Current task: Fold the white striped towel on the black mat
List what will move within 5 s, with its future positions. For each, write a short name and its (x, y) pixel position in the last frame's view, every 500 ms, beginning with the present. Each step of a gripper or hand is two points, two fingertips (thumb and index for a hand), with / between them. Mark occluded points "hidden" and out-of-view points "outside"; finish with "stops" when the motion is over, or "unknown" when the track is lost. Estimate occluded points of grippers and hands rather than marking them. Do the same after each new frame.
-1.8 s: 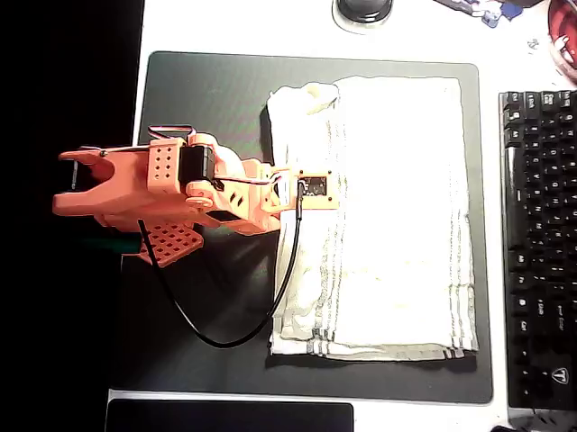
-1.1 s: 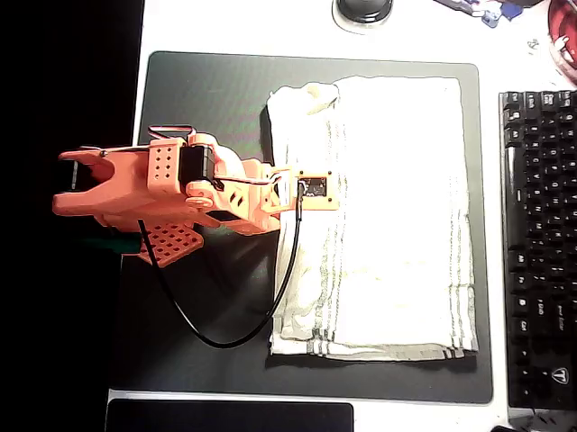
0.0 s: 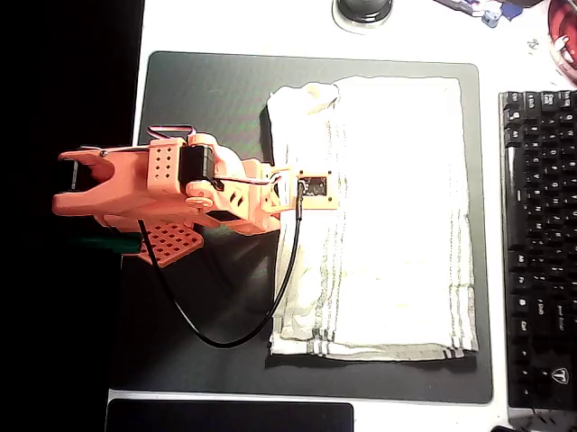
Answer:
white striped towel: (371, 220) (371, 220) (371, 220) (371, 220) (371, 220) (371, 220) (371, 220) (371, 221) (370, 221) (371, 224) (373, 240)
orange robot gripper: (281, 213)/(279, 222) (281, 213)/(279, 222) (297, 175)/(296, 185) (313, 137)/(312, 147) (328, 99)/(328, 109) (354, 73)/(361, 90) (360, 75)/(370, 102) (364, 83)/(372, 105) (365, 89)/(369, 99) (371, 92)/(374, 101) (379, 138)/(379, 147)
human hand: outside outside outside outside (38, 342)/(13, 382) (102, 305)/(67, 350) (131, 301)/(96, 345) (129, 308)/(98, 347) (114, 315)/(83, 352) (89, 371)/(57, 402) outside

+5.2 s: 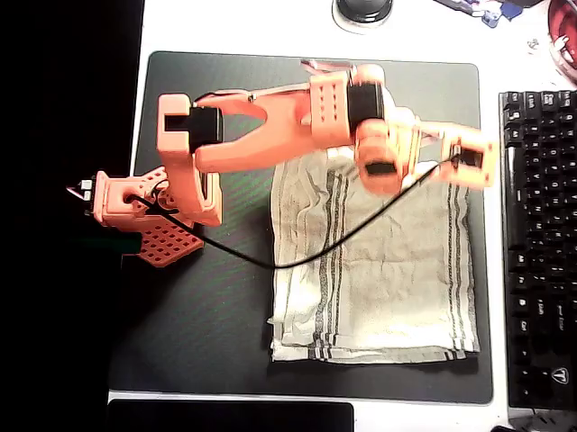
white striped towel: (373, 250) (376, 271) (378, 293) stops
orange robot gripper: (381, 166)/(380, 175) (379, 245)/(376, 254) (377, 325)/(373, 334) (371, 333)/(365, 344) (356, 303)/(350, 317) (316, 301)/(310, 311) (312, 311)/(307, 320) (370, 294)/(365, 303) (413, 286)/(411, 295) (430, 289)/(428, 298) (428, 300)/(426, 309)

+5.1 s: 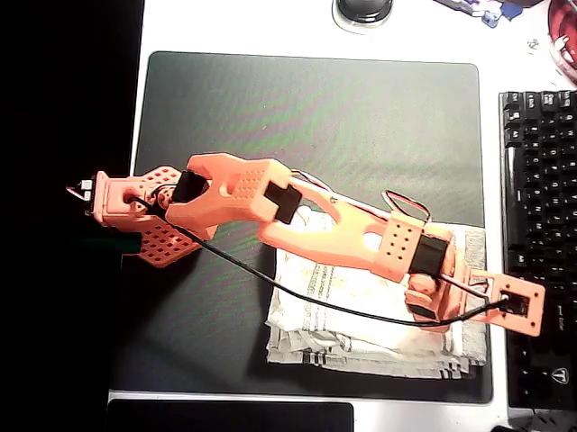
orange robot gripper: (427, 302)/(426, 311) (374, 298)/(372, 307) (321, 293)/(319, 302) (313, 285)/(311, 294) (305, 276)/(303, 285) (307, 263)/(304, 272) (315, 247)/(313, 256) (314, 237)/(312, 246) (310, 228)/(310, 238) (306, 219)/(307, 230) (292, 216)/(290, 226)

